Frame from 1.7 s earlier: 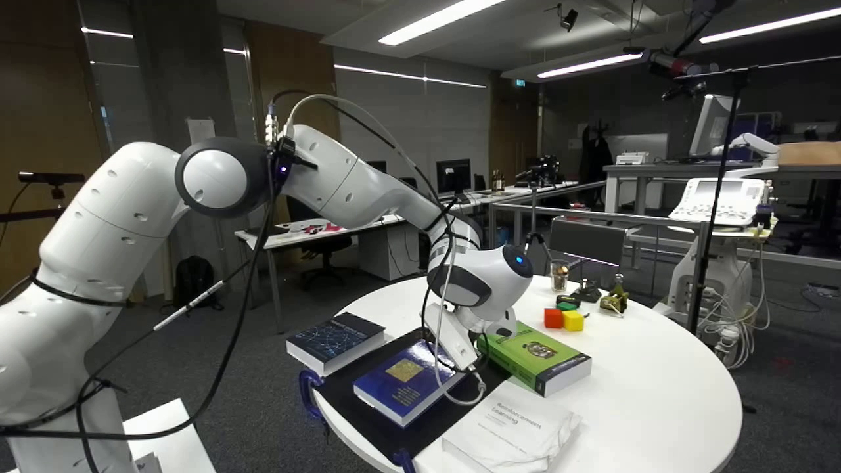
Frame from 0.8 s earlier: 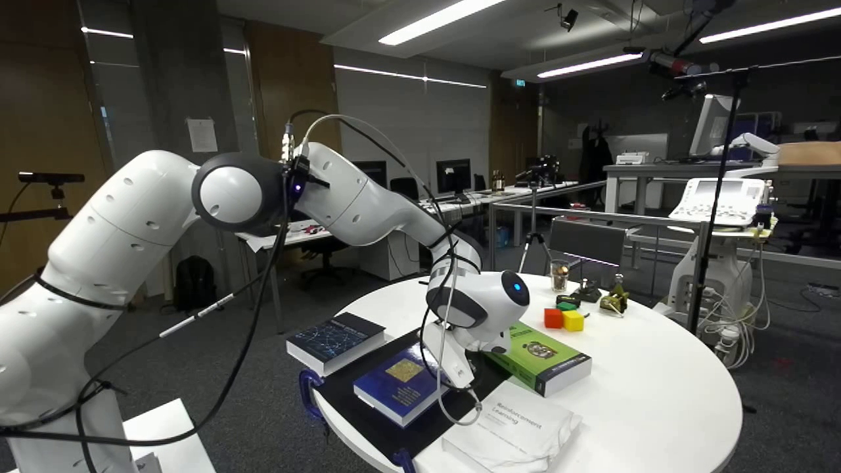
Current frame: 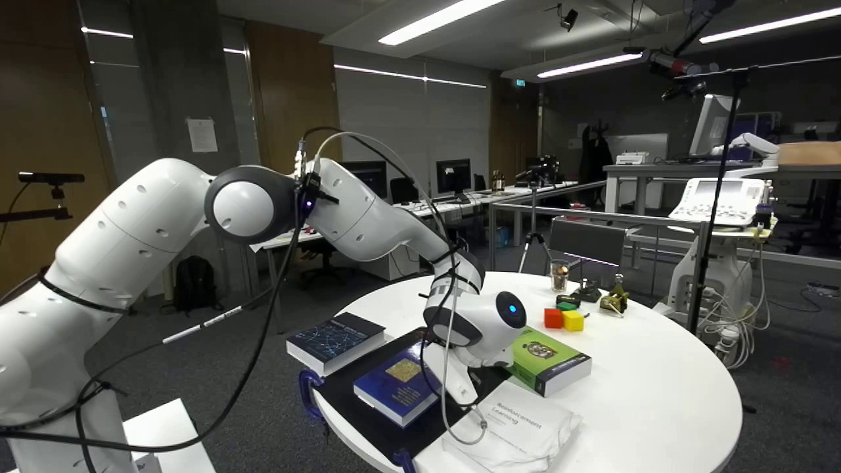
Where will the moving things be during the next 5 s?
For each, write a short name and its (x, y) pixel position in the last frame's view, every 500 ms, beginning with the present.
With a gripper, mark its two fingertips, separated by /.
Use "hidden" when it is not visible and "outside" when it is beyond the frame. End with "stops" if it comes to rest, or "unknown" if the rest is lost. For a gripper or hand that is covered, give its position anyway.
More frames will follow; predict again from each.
gripper: (455, 390)/(431, 362) (451, 388)/(429, 360) (447, 387)/(425, 358) (445, 386)/(423, 357) (447, 383)/(424, 355) (449, 379)/(426, 352) (450, 370)/(427, 343) (448, 359)/(426, 332) (444, 344)/(423, 318) (438, 328)/(417, 303) (426, 314)/(406, 290)

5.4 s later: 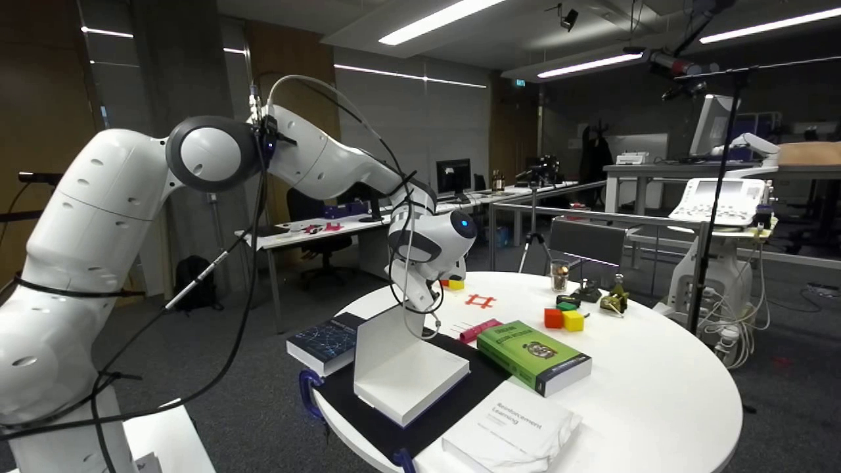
gripper: (417, 308)/(397, 285) (406, 306)/(386, 283) (394, 306)/(375, 284) (377, 307)/(359, 285) (366, 318)/(348, 294) (359, 328)/(342, 304) (354, 337)/(337, 312) (347, 347)/(330, 322) (344, 356)/(327, 331) (345, 352)/(328, 327) (352, 342)/(332, 320)

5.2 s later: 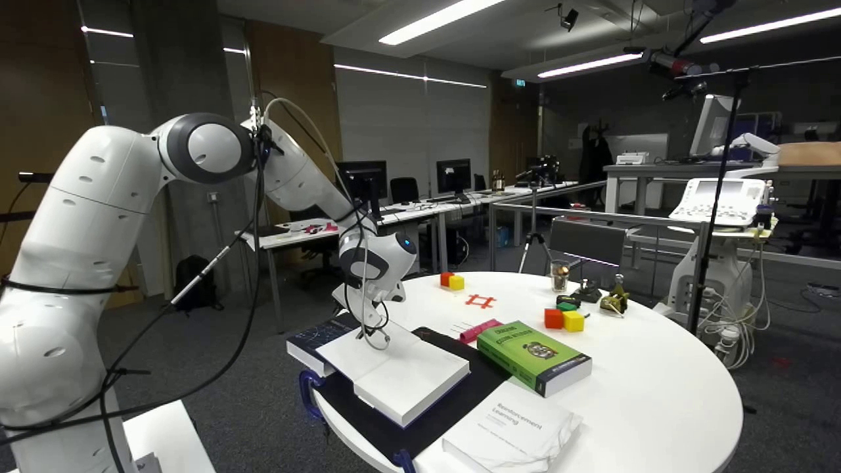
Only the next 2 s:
gripper: (358, 338)/(336, 318) (378, 314)/(355, 296) (407, 290)/(383, 274) (432, 277)/(406, 266) (424, 270)/(400, 258)

